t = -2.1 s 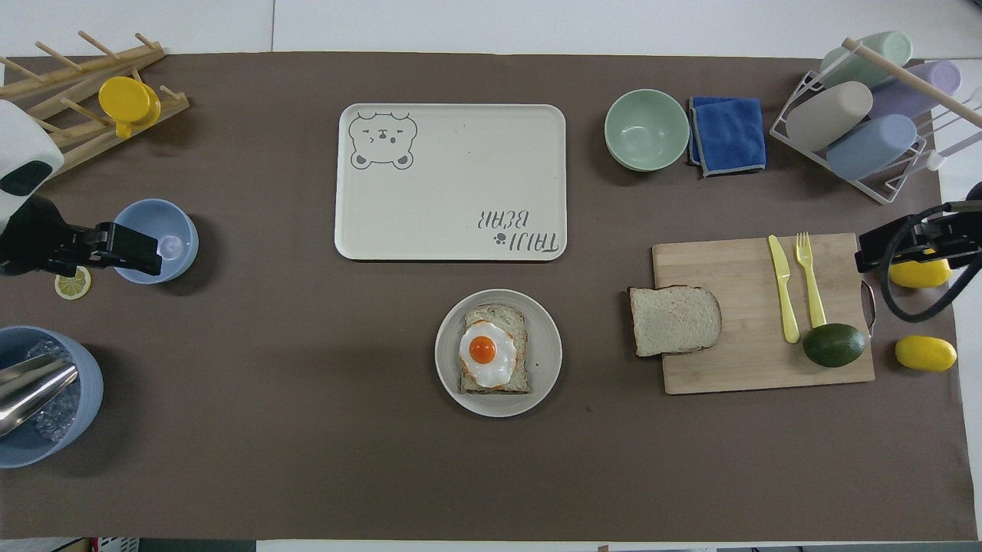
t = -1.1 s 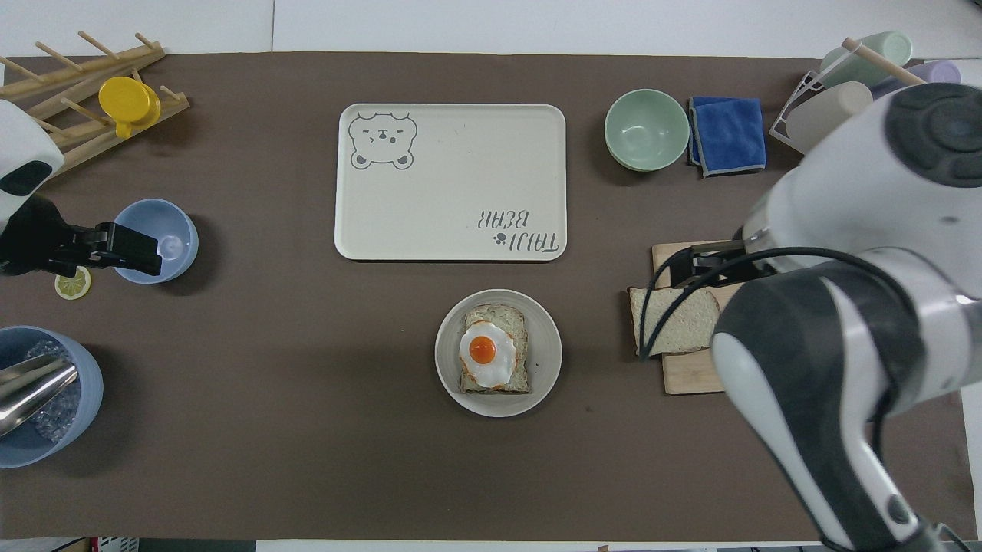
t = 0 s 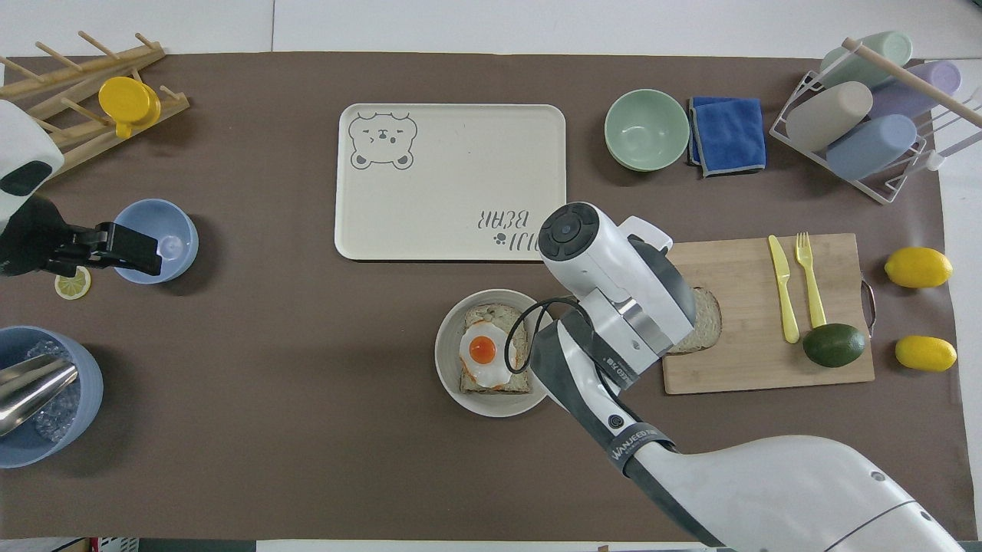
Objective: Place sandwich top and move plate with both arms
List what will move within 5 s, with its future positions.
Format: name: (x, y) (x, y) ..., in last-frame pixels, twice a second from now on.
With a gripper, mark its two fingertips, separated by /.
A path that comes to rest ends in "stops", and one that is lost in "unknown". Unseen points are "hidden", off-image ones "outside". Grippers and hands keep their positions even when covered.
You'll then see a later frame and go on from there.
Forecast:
plain bread slice: (675, 320) (675, 320) (678, 319) (625, 309) (518, 340) (500, 344) (499, 352) stops
robot's left gripper: (151, 263)/(70, 266) (151, 263)/(70, 266) (151, 263)/(70, 266) (151, 263)/(70, 266) (151, 263)/(70, 266) (151, 263)/(70, 266) (151, 263)/(70, 266) (152, 265)/(71, 267) (150, 272)/(67, 274) (142, 274)/(58, 277) (283, 284)/(213, 288)
robot's right gripper: (675, 310)/(621, 319) (681, 317)/(634, 327) (672, 327)/(647, 333) (629, 319)/(623, 321) (515, 357)/(510, 358) (486, 361)/(481, 362) (485, 361)/(452, 363) (664, 272)/(595, 270) (869, 284)/(781, 271) (937, 282)/(845, 280) (937, 276)/(847, 280)

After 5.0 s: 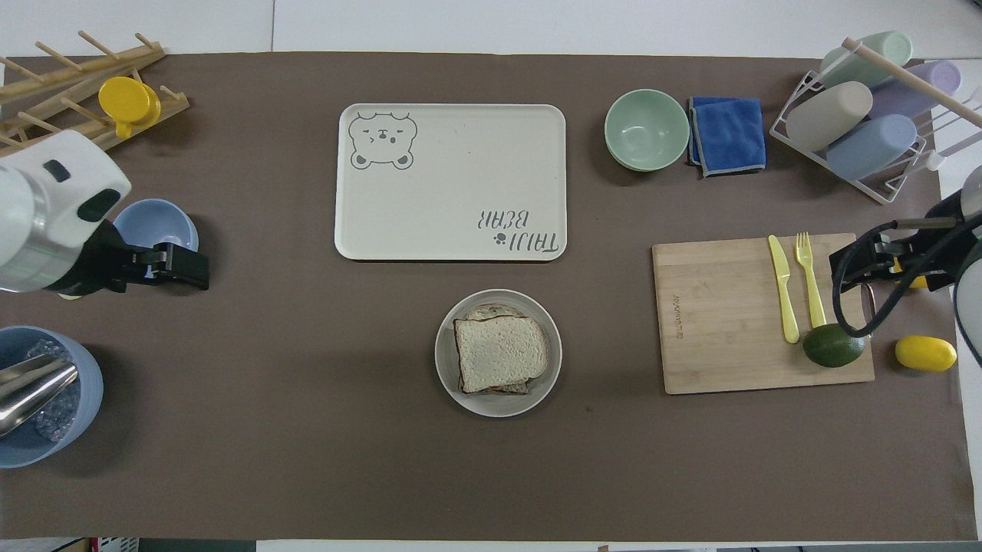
plain bread slice: (500, 353) (500, 353) (500, 353) (500, 353) (500, 353) (500, 352) (478, 311) (449, 245) (436, 171) (447, 175) (451, 173)
round white plate: (499, 353) (499, 353) (499, 353) (499, 353) (499, 353) (498, 353) (476, 314) (447, 250) (433, 176) (442, 181) (445, 182)
bread slice with fried egg: (494, 351) (494, 351) (494, 351) (494, 351) (494, 351) (493, 351) (472, 312) (445, 248) (431, 175) (439, 180) (442, 181)
robot's left gripper: (283, 284)/(213, 288) (375, 310)/(316, 310) (433, 333)/(381, 337) (441, 337)/(405, 342) (445, 346)/(417, 350) (441, 354)/(434, 355) (426, 339)/(424, 340) (370, 248)/(368, 248) (373, 185)/(371, 186) (385, 187)/(379, 189) (348, 149)/(306, 167)
robot's right gripper: (937, 276)/(847, 280) (952, 276)/(862, 279) (960, 278)/(870, 282) (979, 279)/(888, 280) stops

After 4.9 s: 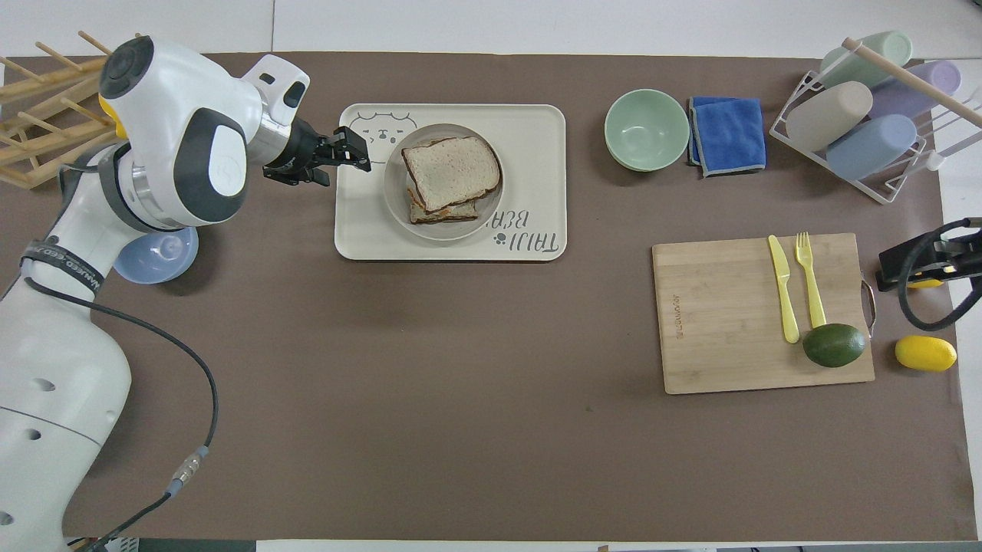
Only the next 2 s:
robot's left gripper: (361, 159)/(323, 174) (221, 139)/(160, 159) (112, 213)/(28, 232) (147, 277)/(67, 287) (112, 262)/(26, 273)

